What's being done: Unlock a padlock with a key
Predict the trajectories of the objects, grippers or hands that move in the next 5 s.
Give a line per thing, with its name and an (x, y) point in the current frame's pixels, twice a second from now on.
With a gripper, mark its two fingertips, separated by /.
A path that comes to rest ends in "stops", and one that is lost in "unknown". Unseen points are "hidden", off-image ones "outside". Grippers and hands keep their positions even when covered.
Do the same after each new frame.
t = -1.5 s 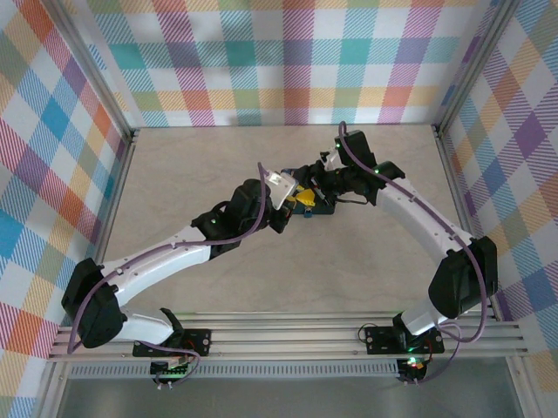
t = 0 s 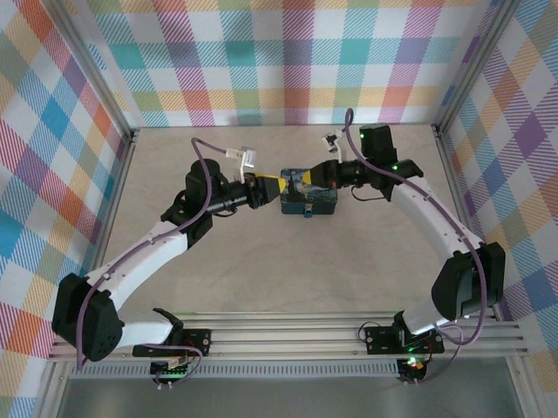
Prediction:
small silver key: (299, 179) (300, 177) (301, 175) (302, 173) (302, 172) (301, 174) (286, 191) (268, 216) (252, 236) (246, 239) (242, 243)
robot's left gripper: (278, 178)/(285, 182) (294, 171)/(296, 172) (298, 175)/(299, 176) (300, 174)/(301, 175) (300, 173)/(301, 174) (299, 172)/(299, 172) (280, 194)/(280, 194) (259, 227)/(259, 227) (247, 238)/(247, 238) (242, 242)/(242, 242) (238, 246)/(238, 246)
robot's right gripper: (306, 175)/(306, 175) (302, 166)/(302, 166) (301, 163)/(302, 163) (301, 163)/(301, 163) (301, 164)/(301, 164) (300, 164)/(303, 163) (314, 161)/(324, 163) (300, 216)/(316, 215) (303, 212)/(319, 212) (304, 213)/(319, 212) (301, 210)/(315, 210)

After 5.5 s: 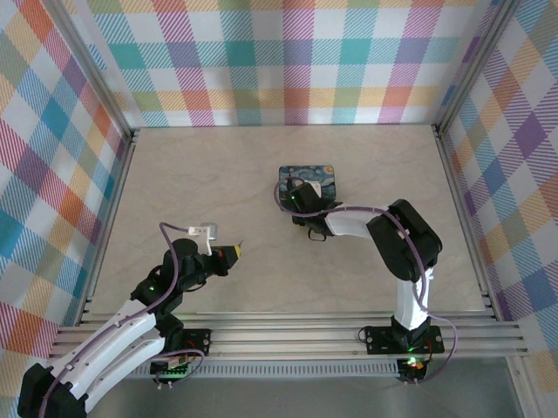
blue Starry Night tin box: (307, 188) (307, 186) (309, 188) (309, 197) (312, 202) (315, 207) (316, 207) (317, 207) (317, 207) (315, 207) (308, 206)
small silver key: (242, 244) (237, 246) (236, 247) (247, 246) (268, 236) (289, 227) (294, 223) (299, 218) stops
robot's left gripper: (237, 247)/(237, 247) (233, 250)/(233, 250) (232, 251)/(232, 251) (242, 248)/(242, 248) (260, 238)/(260, 238) (287, 230)/(287, 230) (297, 220)/(297, 220) stops

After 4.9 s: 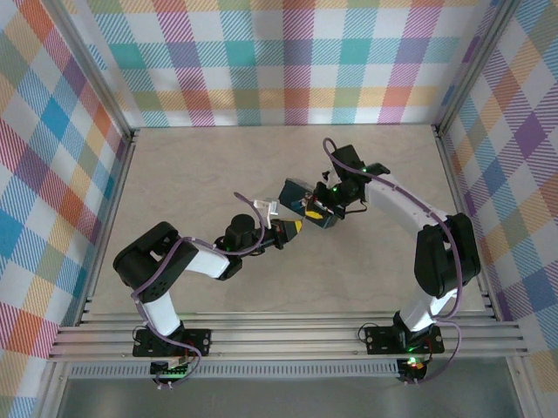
small blue padlock: (304, 204) (297, 235) hidden hidden hidden hidden hidden hidden hidden hidden hidden
small silver key: (303, 219) (298, 221) (278, 234) (270, 240) (264, 244) (261, 247) (259, 247) (257, 247) (255, 246) (261, 246) (276, 241)
robot's left gripper: (301, 222)/(301, 222) (296, 223)/(296, 223) (274, 238)/(274, 238) (266, 242)/(266, 242) (262, 245)/(262, 245) (258, 248)/(258, 248) (257, 250)/(257, 250) (254, 249)/(254, 249) (253, 248)/(253, 248) (257, 249)/(257, 249) (274, 243)/(274, 243)
robot's right gripper: (309, 211)/(310, 211) (309, 210)/(310, 210) (300, 235)/(305, 235) (306, 226)/(317, 225) (296, 227)/(312, 225) (299, 223)/(313, 222) (297, 216)/(309, 216) (299, 215)/(304, 215) (303, 219)/(308, 219) (303, 225)/(308, 226) (305, 224)/(310, 226)

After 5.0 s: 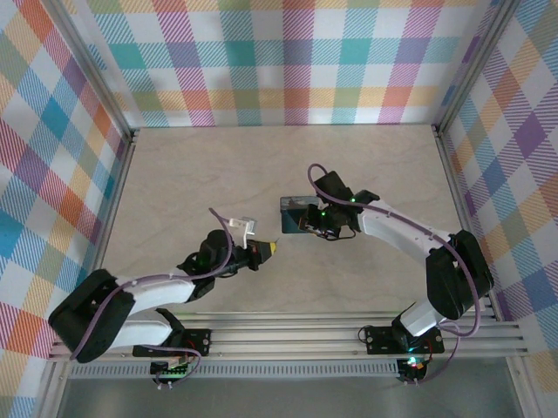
small blue padlock: hidden (305, 222) (304, 219) (305, 220) (306, 221) (306, 221) (306, 221) (306, 219) (310, 242) hidden hidden
small silver key: (276, 241) (293, 233) (299, 227) (299, 227) (300, 226) (300, 226) (300, 226) (300, 227) (299, 227) (282, 227) (262, 227)
robot's left gripper: (273, 243)/(273, 243) (291, 235)/(291, 235) (298, 230)/(298, 230) (298, 228)/(298, 228) (299, 230)/(299, 230) (298, 227)/(298, 227) (298, 228)/(298, 228) (298, 229)/(298, 229) (296, 229)/(296, 229) (284, 234)/(284, 234) (260, 231)/(260, 231)
robot's right gripper: (305, 224)/(310, 226) (307, 220)/(312, 223) (307, 216)/(311, 218) (306, 217)/(311, 220) (307, 217)/(311, 220) (307, 217)/(311, 220) (307, 217)/(311, 220) (307, 216)/(308, 217) (308, 216)/(308, 216) (306, 234)/(319, 235) (299, 245)/(315, 242)

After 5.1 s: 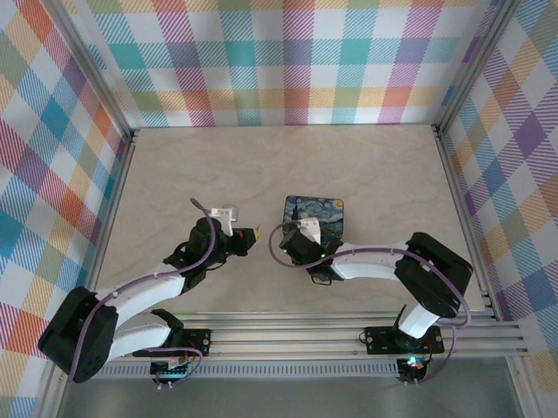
blue Starry Night tin box: (313, 221) (313, 214) (313, 206) (313, 199) (314, 194) (316, 189) (316, 198) (320, 221) (326, 225) stops
small silver key: (258, 227) (252, 235) (246, 242) (242, 247) (244, 242) (247, 237) (248, 234) (248, 235) (249, 240) (249, 246) (248, 249)
robot's left gripper: (255, 230)/(255, 230) (242, 244)/(242, 244) (241, 248)/(241, 248) (236, 250)/(236, 250) (236, 251)/(236, 251) (243, 235)/(244, 235) (244, 235)/(244, 235) (244, 238)/(244, 238) (244, 241)/(244, 241) (245, 246)/(245, 246) (244, 250)/(244, 250)
robot's right gripper: (299, 244)/(315, 242) (303, 245)/(319, 246) (305, 240)/(319, 241) (312, 236)/(313, 236) (314, 218)/(320, 218) (286, 157)/(300, 157) (301, 201)/(310, 197) (319, 232)/(333, 226) (323, 241)/(342, 238) (322, 245)/(341, 244) (322, 245)/(339, 245)

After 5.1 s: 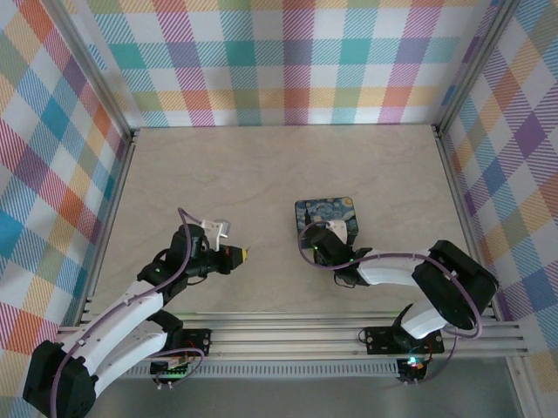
blue Starry Night tin box: (327, 223) (328, 220) (325, 220) (320, 221) (313, 222) (313, 225) (314, 228) (315, 230) stops
small silver key: (248, 249) (245, 250) (244, 251) (244, 247) (244, 242) (261, 243) (279, 245) (291, 247) (296, 250) (300, 250) (303, 247)
robot's left gripper: (243, 251)/(243, 251) (241, 252)/(241, 252) (239, 253)/(239, 253) (238, 252)/(238, 252) (239, 245)/(239, 245) (262, 239)/(262, 239) (279, 248)/(279, 248) (289, 250)/(289, 250) (295, 254)/(295, 254) (296, 251)/(296, 251) (301, 250)/(301, 250)
robot's right gripper: (322, 245)/(339, 244) (327, 242)/(334, 242) (319, 241)/(326, 241) (317, 245)/(323, 245) (308, 237)/(315, 237) stops

